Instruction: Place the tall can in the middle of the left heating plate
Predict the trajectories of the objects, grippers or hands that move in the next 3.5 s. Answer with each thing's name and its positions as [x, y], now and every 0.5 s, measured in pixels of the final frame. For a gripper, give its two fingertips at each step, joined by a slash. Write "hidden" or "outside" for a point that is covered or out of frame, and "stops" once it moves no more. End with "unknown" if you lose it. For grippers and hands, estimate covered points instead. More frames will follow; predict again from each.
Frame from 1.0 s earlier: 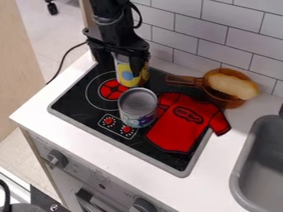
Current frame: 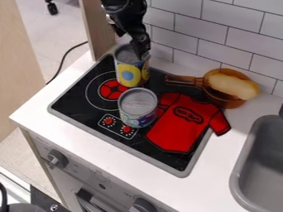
tall can with yellow and blue label: [132, 66] [132, 66] [132, 66] [131, 66] [128, 66] [114, 74] [107, 76] [103, 77]
black robot gripper: [121, 37]/[142, 60] [134, 37]/[149, 57] [144, 42]/[157, 62] [149, 47]/[163, 68] [144, 50]/[157, 69] [125, 53]/[143, 70] [111, 52]/[132, 67] [103, 48]/[126, 61]

